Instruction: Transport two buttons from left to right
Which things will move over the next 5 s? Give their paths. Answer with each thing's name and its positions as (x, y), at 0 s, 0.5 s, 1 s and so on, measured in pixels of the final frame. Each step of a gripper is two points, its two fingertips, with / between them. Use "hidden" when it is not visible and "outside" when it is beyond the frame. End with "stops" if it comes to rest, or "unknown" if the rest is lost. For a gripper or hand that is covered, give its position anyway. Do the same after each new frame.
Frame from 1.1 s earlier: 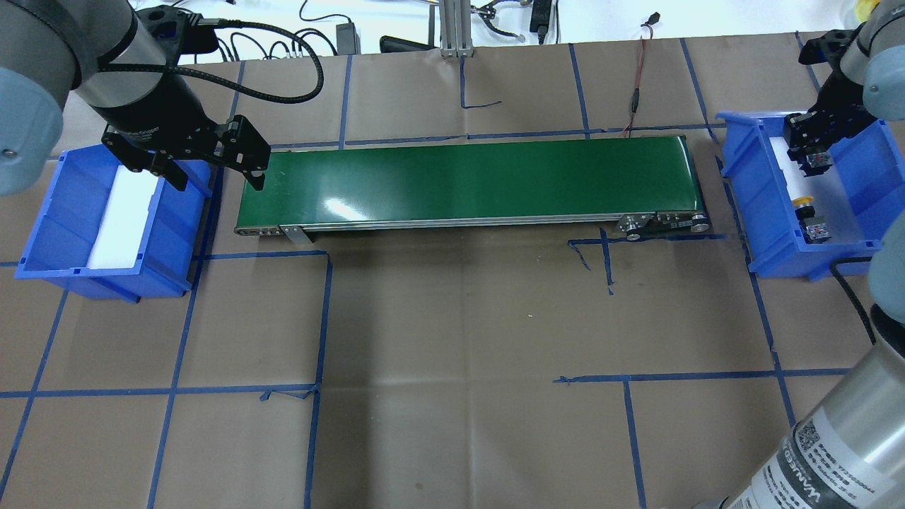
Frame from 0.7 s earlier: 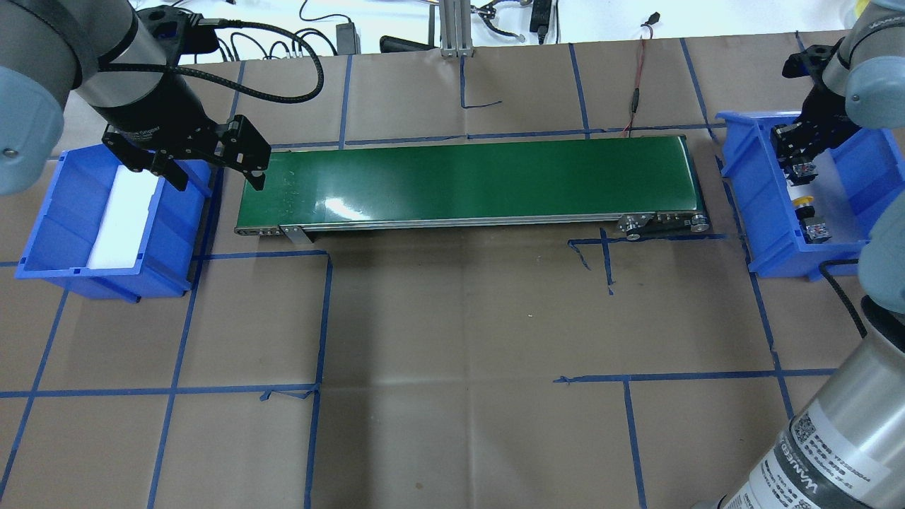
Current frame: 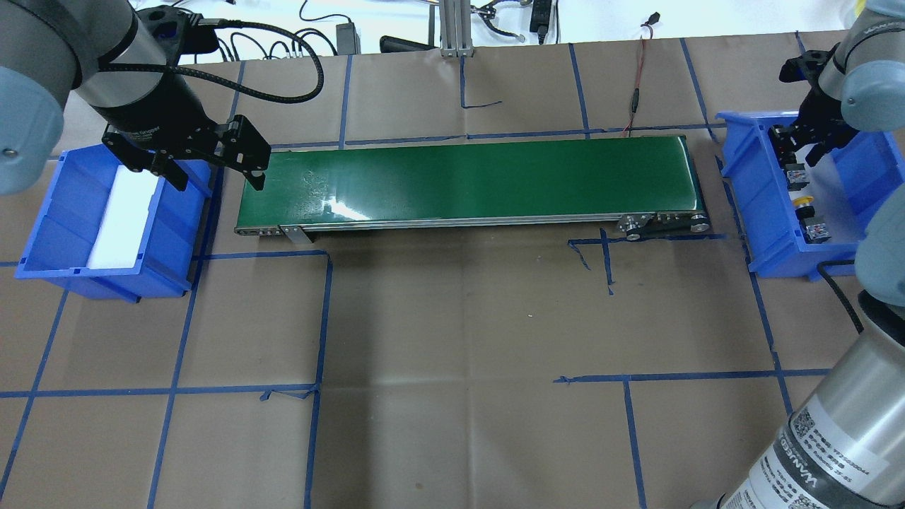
robot's right gripper: (773, 167)/(809, 161) (783, 150)/(835, 141) (798, 98)/(864, 94) (653, 101)/(724, 97) (571, 165)/(646, 166) (596, 178)/(674, 181) (605, 178)/(681, 183) (597, 180)/(672, 182) (596, 186)/(671, 188) stops

